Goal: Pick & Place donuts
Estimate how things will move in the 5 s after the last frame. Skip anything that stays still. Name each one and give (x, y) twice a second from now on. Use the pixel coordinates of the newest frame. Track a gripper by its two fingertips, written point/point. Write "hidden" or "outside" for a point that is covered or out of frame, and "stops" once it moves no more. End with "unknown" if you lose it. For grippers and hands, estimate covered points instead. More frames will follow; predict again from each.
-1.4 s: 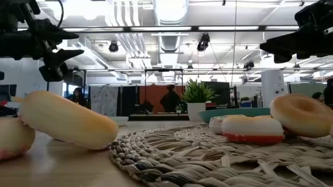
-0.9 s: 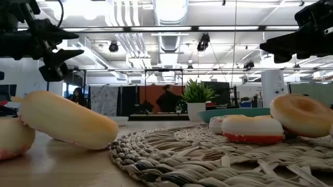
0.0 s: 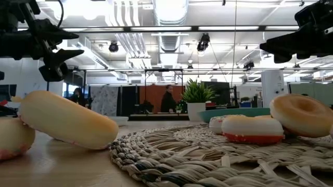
pink frosted donut: (303, 115) (303, 115) (303, 115) (303, 115) (303, 115) (303, 115) (303, 115) (303, 115) (315, 119) (280, 90) (236, 59)
blue frosted donut: (278, 126) (278, 126) (278, 126) (278, 126) (278, 126) (278, 126) (278, 126) (278, 126) (279, 123) (285, 124) (289, 126)
robot's right gripper: (266, 43)/(260, 47) (259, 42)/(258, 52) (257, 43)/(257, 53) (261, 49)/(265, 60) (279, 60)/(273, 73) (315, 52)/(275, 70) (296, 75)/(264, 91) (313, 85)/(276, 100) (323, 108)/(288, 118) (320, 108)/(315, 110) (222, 48)/(222, 48)

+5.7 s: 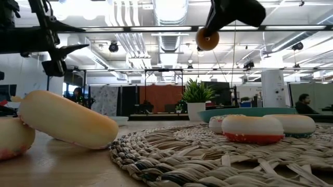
pink frosted donut: (207, 38) (202, 31) (195, 33) (185, 10) hidden hidden hidden hidden hidden hidden hidden
robot's left gripper: (88, 48)/(87, 38) (89, 44)/(88, 33) (107, 34)/(107, 23) (147, 2)/outside outside outside outside outside outside outside outside
robot's right gripper: (205, 35)/(205, 34) (200, 28)/(200, 27) (192, 30)/(192, 29) outside outside outside outside outside stops

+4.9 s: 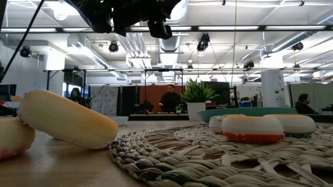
pink frosted donut: hidden hidden (189, 22) (207, 74) (215, 104) hidden hidden hidden hidden hidden hidden
robot's left gripper: outside outside (187, 24)/(187, 23) (202, 84)/(202, 83) (212, 107)/(216, 103) (201, 100)/(205, 97) (168, 65)/(169, 62) (124, 57)/(124, 54) (119, 58)/(118, 54) stops
robot's right gripper: outside outside outside (232, 2)/(242, 7) (233, 1)/(243, 5) (233, 2)/(242, 6) (261, 23)/(257, 24) outside/(324, 54) outside outside outside

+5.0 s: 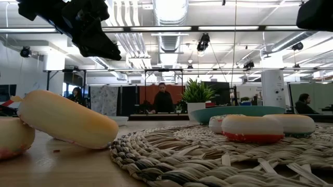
yellow frosted donut: hidden hidden hidden (226, 18) (206, 10) (187, 2) (183, 0) (184, 0) (185, 8) (186, 41) (207, 84)
robot's left gripper: (120, 56)/(120, 53) (120, 56)/(120, 53) (120, 56)/(119, 53) (129, 41)/(129, 36) (143, 2)/outside (167, 3)/outside (177, 3)/outside (180, 2)/outside (182, 2)/(182, 2) (184, 44)/(184, 44) (203, 87)/(203, 87)
robot's right gripper: outside outside outside (216, 8)/(216, 8) outside outside outside outside outside outside outside

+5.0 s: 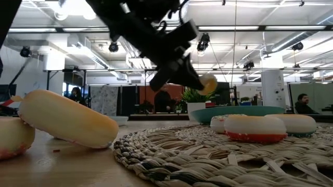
yellow frosted donut: (207, 84) (222, 105) (219, 109) hidden hidden hidden hidden hidden hidden hidden hidden
blue frosted donut: (290, 126) (290, 126) (290, 126) (290, 126) (290, 126) (290, 126) (290, 126) (291, 126) (292, 127) (286, 105) (236, 34)
robot's left gripper: (203, 87)/(203, 87) (214, 108)/(214, 108) (211, 113)/(210, 117) (199, 90)/(196, 95) (139, 83)/(133, 83) (109, 85)/(104, 85) (108, 82)/(103, 81) (108, 82)/(103, 81) (108, 82)/(104, 80) (108, 83)/(104, 81) (131, 60)/(129, 56)
robot's right gripper: outside outside outside outside outside (299, 17)/(282, 32) (328, 90)/(300, 90) (307, 122)/(292, 115) (297, 134)/(286, 128) (290, 122)/(290, 122) (224, 24)/(224, 24)

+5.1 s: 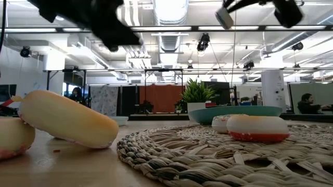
blue frosted donut: (224, 18) (197, 6) (194, 8) (196, 8) (196, 9) (194, 14) (190, 37) (208, 86) (221, 102) (219, 106) hidden
robot's left gripper: (142, 42)/(140, 37) (166, 17)/(166, 9) (188, 20)/(192, 16) (191, 16)/(195, 10) (194, 13)/(198, 6) (195, 15)/(195, 15) (189, 42)/(189, 42) (209, 91)/(209, 92) (211, 112)/(211, 112) (214, 110)/(213, 111) (206, 110)/(204, 113)
robot's right gripper: (218, 16)/(218, 16) (194, 2)/(195, 2) (191, 5)/(191, 5) (193, 6)/(193, 6) (192, 6)/(192, 6) (189, 2)/(190, 5) outside outside outside outside outside

